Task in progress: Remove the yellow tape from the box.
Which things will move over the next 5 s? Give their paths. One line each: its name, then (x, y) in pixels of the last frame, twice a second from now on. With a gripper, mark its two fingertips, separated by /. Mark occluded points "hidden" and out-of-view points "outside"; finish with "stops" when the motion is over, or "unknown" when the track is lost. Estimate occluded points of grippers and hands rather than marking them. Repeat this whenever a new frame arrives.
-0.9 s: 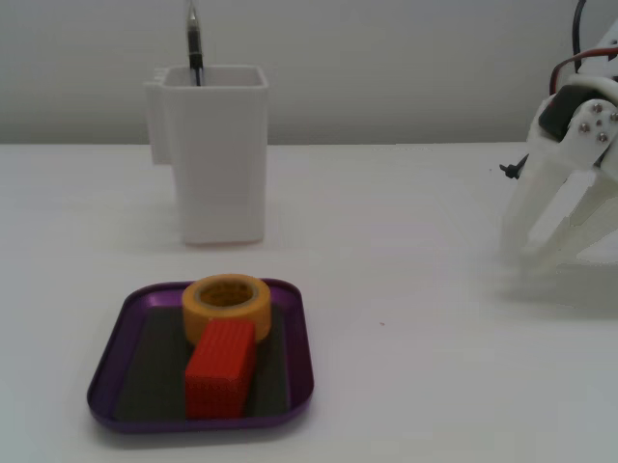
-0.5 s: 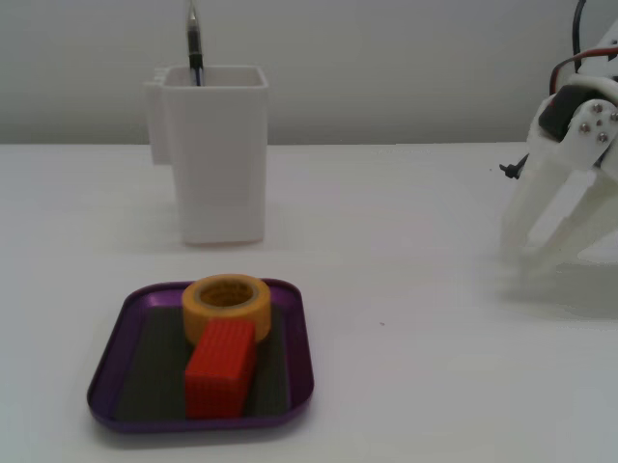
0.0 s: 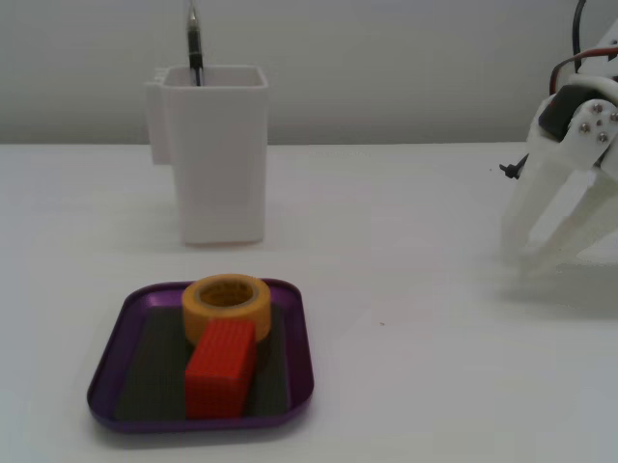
yellow tape roll: (226, 311) (226, 311) (226, 311) (226, 311) (226, 311) (226, 311) (236, 313) (216, 313) (197, 314) (197, 314) (202, 303)
white robot gripper: (510, 262)/(524, 275) (502, 257)/(516, 271) (475, 181)/(488, 199) (378, 172)/(414, 190) (244, 263)/(324, 277) (221, 302)/(299, 313) (259, 309)/(287, 314) (294, 258)/(318, 267) (328, 206)/(349, 219) (225, 284)/(277, 298) (219, 302)/(254, 315)

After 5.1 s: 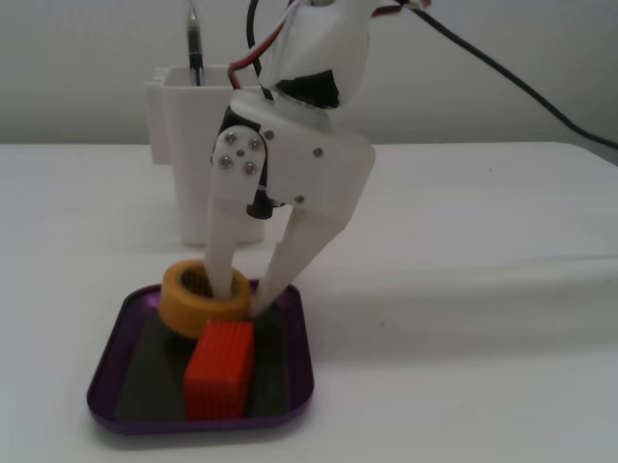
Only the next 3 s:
yellow tape roll: (204, 300) (195, 227) (355, 221) (396, 279) (391, 297) stops
white robot gripper: (223, 302)/(251, 315) (213, 231)/(241, 249) (372, 220)/(400, 239) (406, 278)/(439, 291) (398, 280)/(441, 297) (407, 243)/(456, 277) (416, 207)/(471, 257)

